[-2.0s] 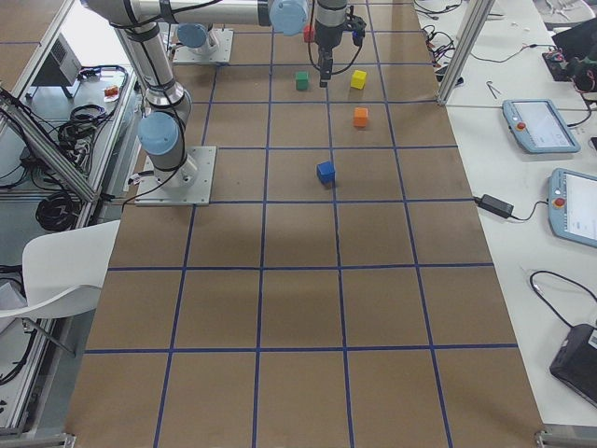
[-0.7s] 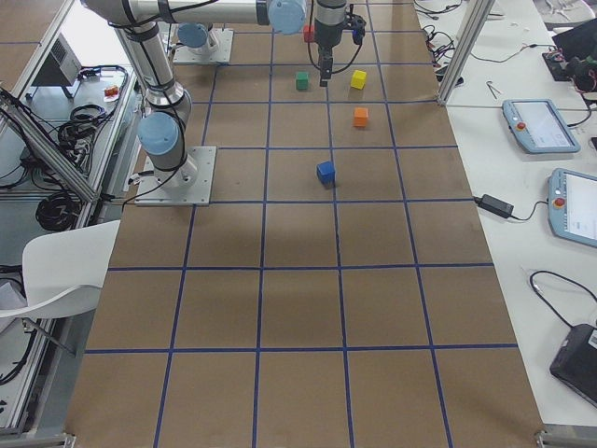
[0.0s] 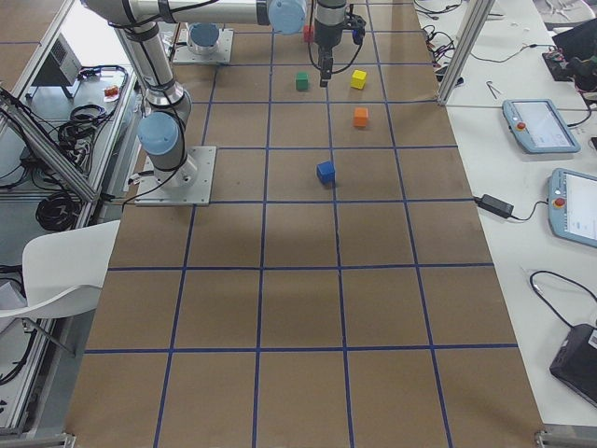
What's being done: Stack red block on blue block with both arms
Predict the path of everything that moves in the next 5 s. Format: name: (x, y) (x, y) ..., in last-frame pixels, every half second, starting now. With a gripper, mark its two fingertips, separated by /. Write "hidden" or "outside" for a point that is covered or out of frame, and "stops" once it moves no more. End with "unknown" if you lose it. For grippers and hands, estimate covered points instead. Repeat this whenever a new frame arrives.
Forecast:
red block: (310, 34) (310, 34) (310, 34) (311, 35) hidden hidden (333, 85) (333, 91) (333, 96) stops
robot's left gripper: outside/(316, 10) (309, 20)/(306, 30) (308, 28)/(305, 37) (313, 27)/(312, 33) (325, 31)/(325, 38) (330, 57)/(331, 64) (332, 83)/(334, 90) (332, 87)/(333, 97) (335, 59)/(336, 71) (333, 8)/(331, 19) outside
robot's right gripper: (321, 68)/(323, 87) (321, 68)/(323, 87) (321, 68)/(323, 87) (321, 68)/(323, 87) (322, 68)/(323, 87) (322, 68)/(323, 87) (322, 68)/(323, 87) (322, 68)/(324, 87) (324, 68)/(325, 87) (325, 73)/(326, 92) (336, 74)/(338, 94)

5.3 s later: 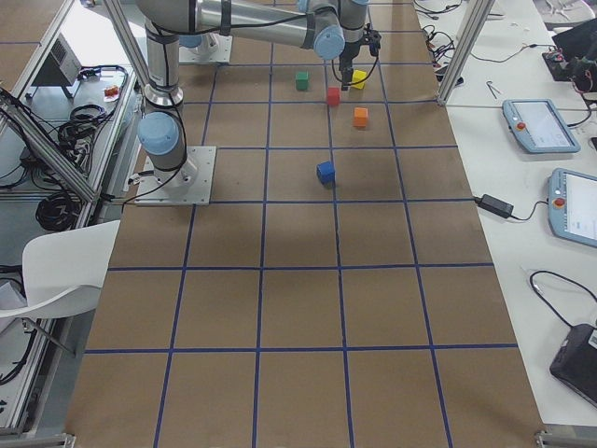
red block: (333, 96) (333, 96) (333, 96) (333, 96) (333, 97) (333, 98) (337, 97) (339, 101) (335, 121) (331, 141) (327, 157)
robot's right gripper: (341, 73)/(343, 91) (339, 74)/(341, 91) (335, 79)/(338, 95) (332, 85)/(334, 101) (332, 89)/(334, 104) (333, 91)/(334, 101) (337, 85)/(338, 95) (339, 101)/(340, 112) (329, 130)/(332, 142) (328, 146)/(333, 158) (327, 152)/(332, 163)

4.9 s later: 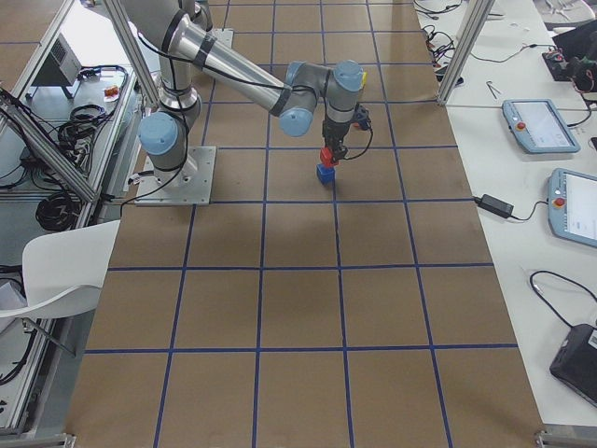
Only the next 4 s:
robot's right gripper: (327, 152)/(333, 163) (326, 154)/(331, 165) (325, 156)/(330, 167) (322, 157)/(327, 169) (321, 154)/(328, 170) (321, 146)/(330, 165) (317, 112)/(320, 133) (317, 80)/(316, 99) (318, 65)/(318, 83)

